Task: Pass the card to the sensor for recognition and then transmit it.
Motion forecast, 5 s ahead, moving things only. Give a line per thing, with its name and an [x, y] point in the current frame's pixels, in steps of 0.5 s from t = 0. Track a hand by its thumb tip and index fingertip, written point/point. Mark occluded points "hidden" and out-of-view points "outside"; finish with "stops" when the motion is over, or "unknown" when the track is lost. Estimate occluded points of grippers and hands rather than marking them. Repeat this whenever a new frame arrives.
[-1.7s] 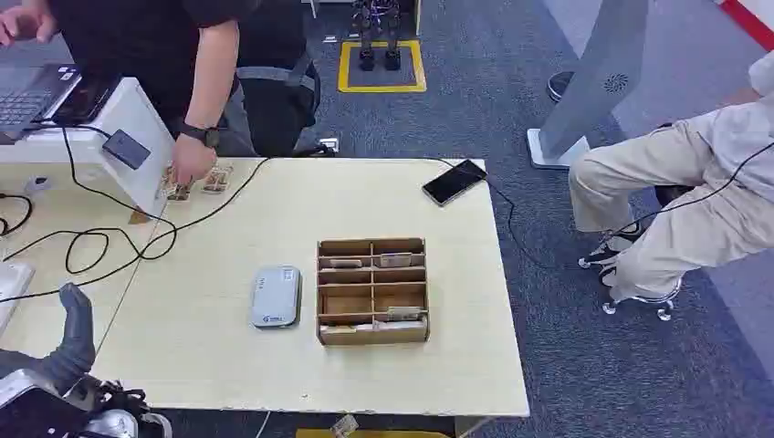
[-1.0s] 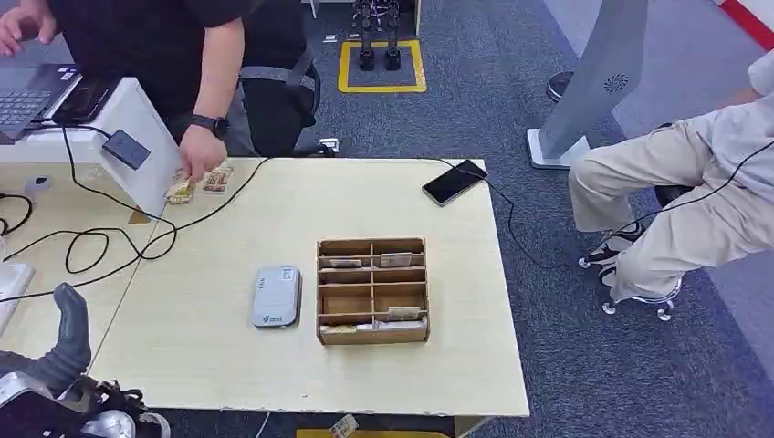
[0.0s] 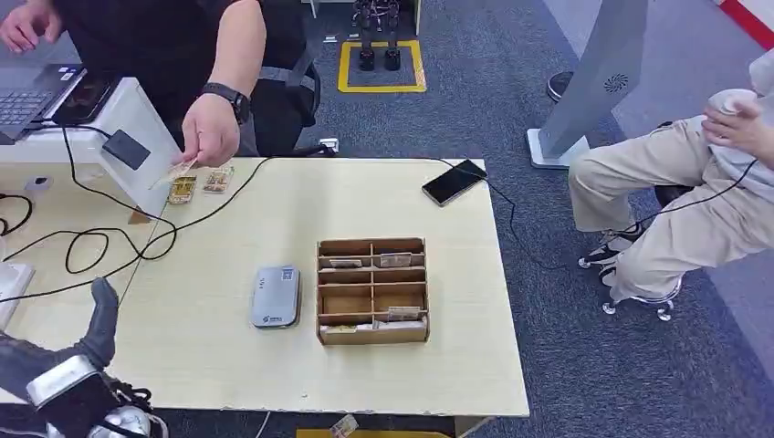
yellow printed card: [174, 173] [163, 173] [153, 173] [152, 179] [166, 195] [178, 208] [180, 210] [181, 212] [189, 216] [185, 206] [173, 183]
round white device: [733, 108] [719, 107] [706, 106] [697, 105] [695, 104] [693, 105] [692, 107] [691, 110] [690, 112] [686, 117] [683, 121]
robot hand: [100, 281]/[0, 309] [93, 260]/[0, 283] [86, 240]/[0, 257] [107, 229]/[32, 232] [168, 233]/[111, 207] [214, 235]/[175, 190] [202, 231]/[181, 204] [190, 226]/[187, 218] [200, 229]/[133, 194] [202, 235]/[99, 179] [202, 242]/[109, 180]
human hand with watch on the right: [185, 159]/[197, 163] [176, 157]/[188, 162] [166, 155]/[178, 161] [164, 161]/[177, 167] [173, 180]/[186, 186] [181, 195]/[194, 201] [187, 197]/[199, 202] [192, 198]/[204, 203] [201, 198]/[213, 203] [195, 186]/[207, 190] [181, 162]/[193, 168]
seated person's hand: [735, 105]/[706, 111] [719, 103]/[695, 112] [704, 101]/[684, 113] [693, 100]/[677, 114] [690, 101]/[676, 113] [687, 102]/[675, 113] [686, 104]/[673, 116] [686, 106]/[671, 120] [683, 109]/[670, 121] [679, 113]/[666, 125] [675, 117]/[664, 130]

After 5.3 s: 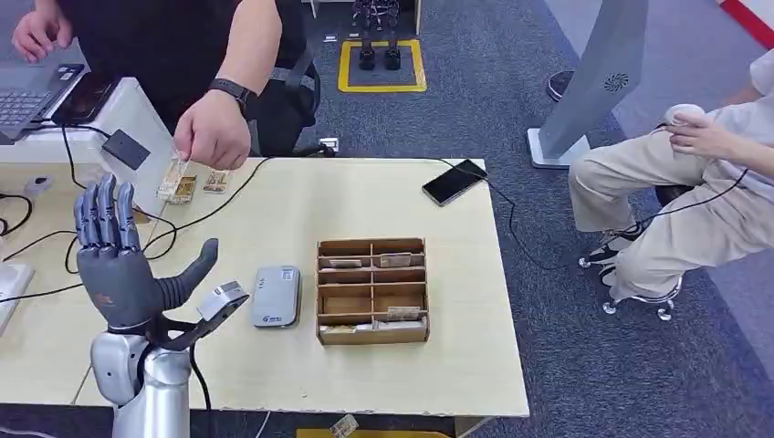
yellow printed card: [173, 177] [186, 218] [191, 231] [173, 225] [178, 225] [171, 227] [164, 247] [173, 271] [190, 283] [202, 293] [220, 301]
round white device: [686, 120] [686, 119] [683, 120] [681, 122] [685, 128] [669, 168] [659, 183] [654, 185] [658, 186] [658, 181] [647, 182]
robot hand: [212, 241]/[127, 184] [195, 240]/[111, 190] [195, 243]/[128, 190] [180, 240]/[172, 221] [171, 233]/[169, 225] [160, 237]/[157, 227] [168, 255]/[167, 248] [177, 276]/[178, 269] [189, 288]/[187, 279] [198, 299]/[197, 290] [214, 306]/[213, 297]
human hand with watch on the right: [183, 155]/[195, 161] [195, 196]/[208, 198] [198, 213]/[212, 215] [190, 205]/[203, 209] [200, 206]/[206, 214] [183, 198]/[196, 215] [151, 113]/[152, 120] [104, 73]/[102, 103] stops
human hand on the left: [64, 45]/[48, 51] [68, 41]/[52, 47] [69, 42]/[54, 48] [68, 41]/[53, 48] [85, 52]/[62, 64] [88, 52]/[64, 62] [104, 67]/[88, 81] [93, 69]/[68, 81] [92, 70]/[65, 88] stops
seated person's hand: [677, 116]/[666, 128] [678, 116]/[668, 128] [677, 117]/[664, 128] [674, 120]/[662, 129] [677, 127]/[665, 136] [660, 167]/[654, 175] [649, 179]/[645, 186] [647, 185]/[641, 191] [649, 185]/[645, 191] [649, 178]/[643, 184] [638, 179]/[635, 187]

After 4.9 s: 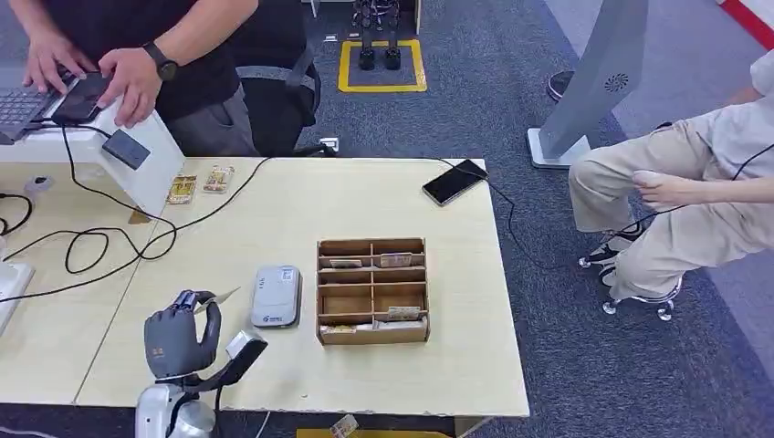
yellow printed card: [218, 299] [230, 310] [233, 315] [232, 311] [234, 309] [242, 315] [237, 318] [215, 290] [197, 267] [190, 240] [213, 208]
grey card reader: [276, 296] [276, 296] [276, 296] [263, 306] [255, 309] [285, 312] [293, 312] [282, 309] [266, 303] stops
round white device: [649, 183] [635, 178] [636, 182] [638, 182] [639, 182] [638, 177] [648, 137] [670, 93] [672, 85] [673, 86] [707, 79]
robot hand: [212, 304]/[210, 295] [224, 313]/[225, 305] [230, 317]/[229, 309] [231, 317]/[230, 310] [233, 319]/[232, 311] [240, 322]/[240, 314] [233, 322]/[231, 314] [212, 296]/[206, 287] [193, 275]/[183, 266] [191, 247]/[177, 240] [199, 239]/[147, 236]
human hand with watch on the right: [103, 70]/[100, 104] [104, 70]/[100, 105] [247, 248]/[266, 270] [243, 276]/[262, 284] [238, 284]/[257, 290] [249, 257]/[259, 284] [259, 253]/[273, 280] [262, 274]/[279, 284] [220, 256]/[225, 270] [206, 233]/[208, 246] [217, 199]/[225, 207]
human hand on the left: [92, 70]/[65, 91] [93, 70]/[65, 91] [99, 52]/[71, 70] [114, 53]/[85, 72] [118, 52]/[88, 71] [110, 49]/[82, 60] [112, 50]/[83, 63] [111, 52]/[83, 65] [106, 49]/[78, 62] [99, 55]/[78, 68] [110, 65]/[93, 82]
seated person's hand: [641, 180]/[637, 188] [628, 175]/[624, 183] [629, 179]/[626, 188] [631, 180]/[627, 189] [632, 179]/[629, 188] [632, 174]/[628, 183] [640, 137]/[635, 147] [677, 87]/[655, 94] [686, 76]/[657, 84] [684, 71]/[659, 89] [720, 67]/[691, 82]

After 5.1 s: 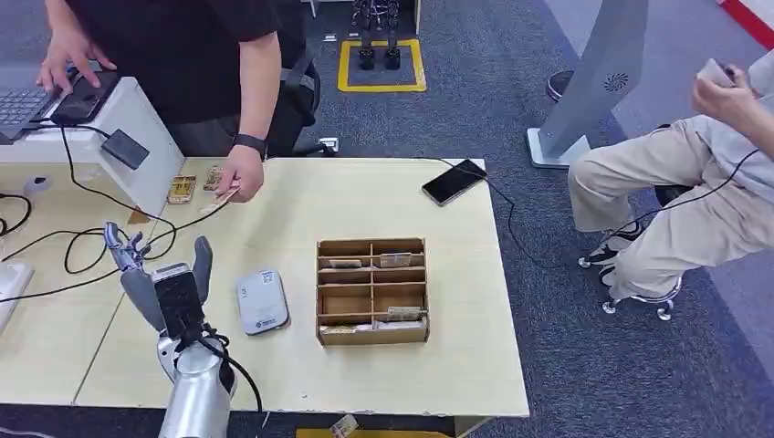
yellow printed card: [219, 201] [199, 179] [186, 164] [196, 174] stops
round white device: [716, 77] hidden hidden hidden hidden [753, 105] [739, 115] [735, 114] [732, 117] [729, 123] [736, 111]
robot hand: [201, 238]/[139, 236] [240, 262]/[184, 241] [288, 297]/[240, 249] [357, 361]/[323, 268] [358, 355]/[350, 277] [355, 350]/[364, 281] [348, 346]/[359, 277] [344, 348]/[358, 281] [344, 339]/[353, 293] [343, 333]/[349, 316] [350, 332]/[354, 315]
human hand with watch on the right: [220, 191]/[230, 198] [201, 168]/[210, 174] [175, 138]/[183, 145] [128, 94]/[133, 112] [109, 78]/[111, 108] [99, 69]/[98, 105] [103, 70]/[99, 105] [105, 71]/[100, 106] [104, 71]/[100, 106] [98, 72]/[99, 107] [97, 74]/[100, 109]
human hand on the left: [112, 67]/[97, 85] [109, 59]/[95, 76] [109, 56]/[95, 72] [116, 66]/[102, 84] [104, 61]/[91, 82] [97, 58]/[85, 80] [99, 58]/[85, 79] [94, 59]/[75, 80] [92, 55]/[73, 78] [99, 55]/[85, 76] [99, 58]/[85, 78]
seated person's hand: [729, 67]/[699, 80] outside outside outside outside [755, 95]/[736, 101] [743, 104]/[723, 113] [745, 105]/[726, 113] [741, 108]/[721, 118] [733, 113]/[714, 121] [742, 103]/[722, 112]

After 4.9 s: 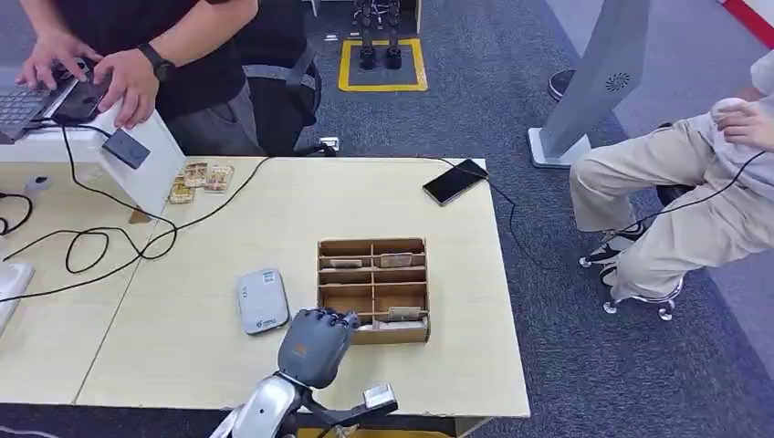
yellow printed card: hidden [342, 318] [342, 318] [342, 318] [342, 318] [342, 318] [342, 318] [341, 320] [340, 324] [340, 323] [320, 306]
round white device: [730, 115] [753, 99] [748, 104] [727, 121] [715, 129] [706, 134] [709, 133] [712, 133] [714, 127] [735, 100] hidden
robot hand: [350, 332]/[356, 321] [343, 328]/[336, 290] [313, 316]/[277, 258] [308, 320]/[281, 263] [327, 340]/[320, 279] [342, 359]/[350, 295] [337, 354]/[342, 298] [331, 334]/[334, 312] [329, 328]/[333, 317] [326, 323]/[332, 313] [299, 297]/[308, 286]
human hand with watch on the right: [96, 76]/[100, 109] [104, 70]/[101, 108] [115, 78]/[113, 110] [163, 113]/[174, 132] [232, 169]/[254, 192] [287, 217]/[302, 231] [304, 235]/[333, 250] [304, 232]/[325, 248] [302, 230]/[324, 249] [305, 227]/[328, 247] [310, 222]/[333, 239]
human hand on the left: [99, 58]/[83, 79] [100, 57]/[89, 76] [98, 56]/[83, 78] [100, 56]/[83, 77] [96, 49]/[73, 71] [98, 45]/[75, 65] [108, 45]/[88, 65] [115, 47]/[94, 68] stops
seated person's hand: [739, 105]/[718, 113] [752, 97]/[734, 112] [746, 99]/[729, 113] [727, 113]/[710, 119] [714, 123]/[697, 129] [705, 128]/[689, 134] [708, 128]/[692, 134] [710, 127]/[693, 134] [713, 121]/[696, 128] [734, 99]/[717, 104] outside

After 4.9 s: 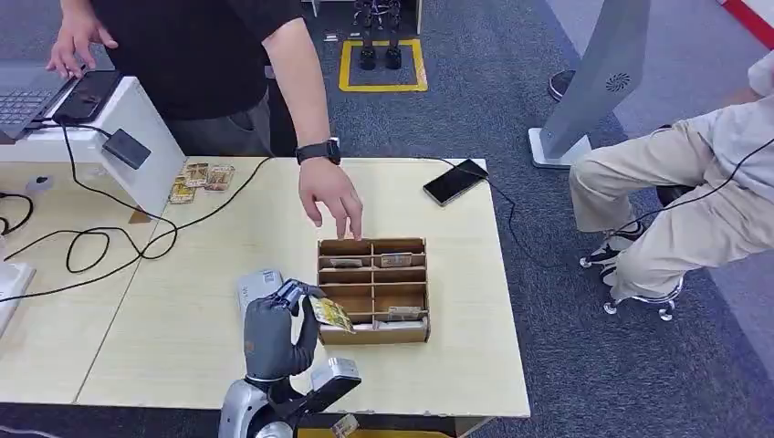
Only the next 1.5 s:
yellow printed card: [331, 313] [275, 276] [226, 232] [246, 220]
robot hand: [308, 302]/[319, 293] [259, 275]/[263, 258] [220, 242]/[221, 220] [229, 232]/[236, 224]
human hand with watch on the right: [318, 224]/[341, 236] [280, 217]/[303, 250] [244, 215]/[250, 242] [258, 212]/[256, 220]
human hand on the left: [115, 45]/[93, 67] [119, 42]/[97, 62] [122, 42]/[99, 64] [92, 51]/[64, 69]

